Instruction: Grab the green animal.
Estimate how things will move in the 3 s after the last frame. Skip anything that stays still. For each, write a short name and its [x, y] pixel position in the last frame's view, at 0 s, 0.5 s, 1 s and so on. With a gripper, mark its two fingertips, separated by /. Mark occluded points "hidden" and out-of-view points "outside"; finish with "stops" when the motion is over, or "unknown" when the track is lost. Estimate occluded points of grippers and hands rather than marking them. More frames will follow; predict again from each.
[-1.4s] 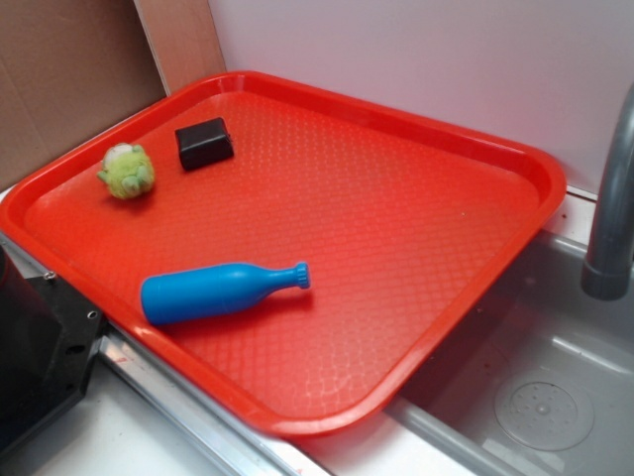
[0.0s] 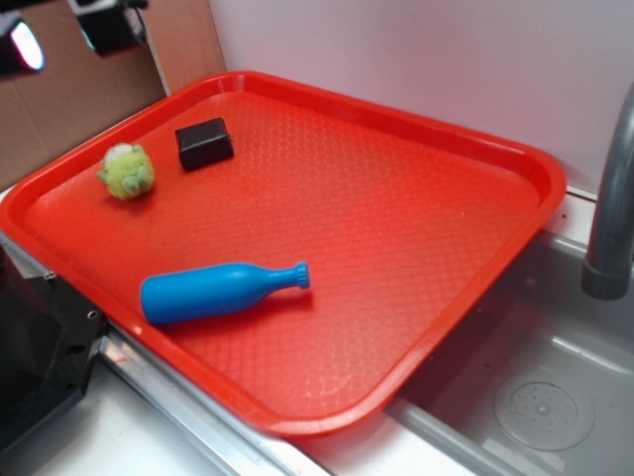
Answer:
green plush animal: [127, 172] [127, 172] [127, 172] [124, 172] [115, 177] [106, 131] [99, 72]
robot's right gripper: [38, 74]/[122, 54] [56, 123]/[134, 101] [72, 158]/[142, 137] [90, 179]/[153, 156] [98, 187]/[143, 171] [91, 152]/[136, 146] [115, 81]/[153, 83]

